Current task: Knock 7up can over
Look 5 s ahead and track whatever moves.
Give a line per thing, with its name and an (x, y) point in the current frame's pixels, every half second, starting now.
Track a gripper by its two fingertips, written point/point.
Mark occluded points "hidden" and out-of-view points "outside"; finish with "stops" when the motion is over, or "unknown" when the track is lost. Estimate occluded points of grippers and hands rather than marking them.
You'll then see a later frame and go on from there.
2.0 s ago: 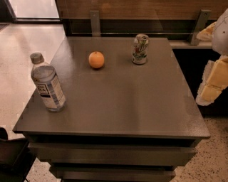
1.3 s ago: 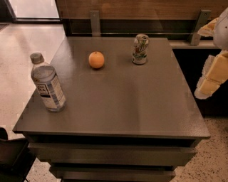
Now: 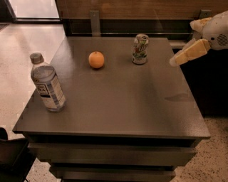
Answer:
robot gripper: (172, 63)/(191, 24) (167, 55)/(185, 27) (164, 51)/(182, 28) (162, 48)/(180, 28) (156, 52)/(174, 31) (148, 57)/(166, 35) (141, 58)/(159, 35) (139, 55)/(156, 35) (137, 54)/(154, 35) (135, 50)/(147, 37) (134, 48)/(143, 39)

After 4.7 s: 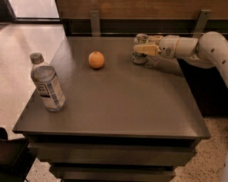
7up can: (140, 49) (140, 49) (139, 49) (139, 48) (143, 46) (148, 43) (152, 43) (153, 46) (151, 51) (149, 56) (146, 59)
robot gripper: (135, 48)/(144, 38) (134, 48)/(142, 39) (133, 48)/(141, 39) (133, 47)/(140, 39) (137, 45)/(143, 36) (141, 42)/(147, 34) (144, 44)/(149, 35) (145, 48)/(148, 39) (143, 53)/(145, 44) (140, 59)/(142, 50) (137, 64)/(139, 55)

